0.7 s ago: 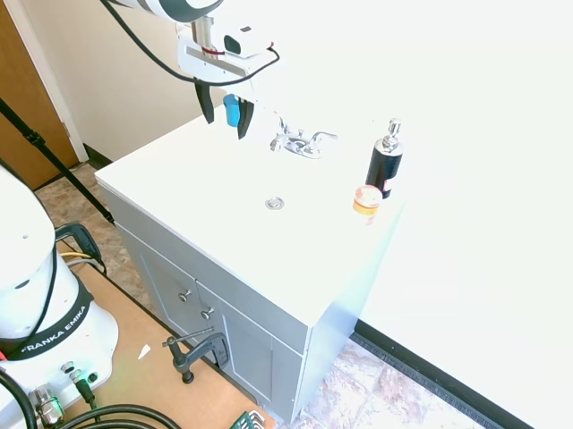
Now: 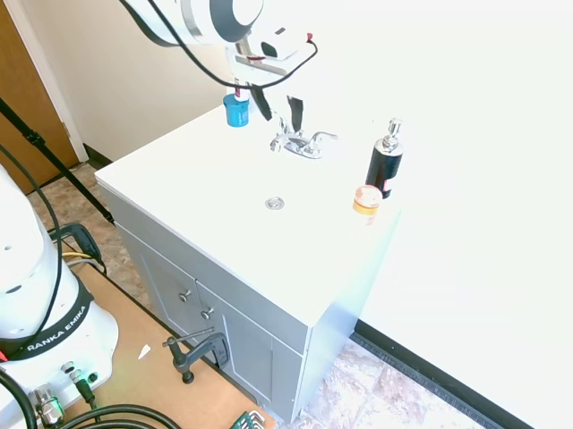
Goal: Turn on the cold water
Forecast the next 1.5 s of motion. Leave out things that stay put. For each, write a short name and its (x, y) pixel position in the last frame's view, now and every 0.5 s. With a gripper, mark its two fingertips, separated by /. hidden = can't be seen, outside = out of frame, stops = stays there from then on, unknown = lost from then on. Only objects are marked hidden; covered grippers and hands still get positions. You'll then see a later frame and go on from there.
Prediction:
gripper: (304, 113)/(278, 104) (349, 107)/(324, 102) (363, 120)/(337, 116) (358, 128)/(330, 125)

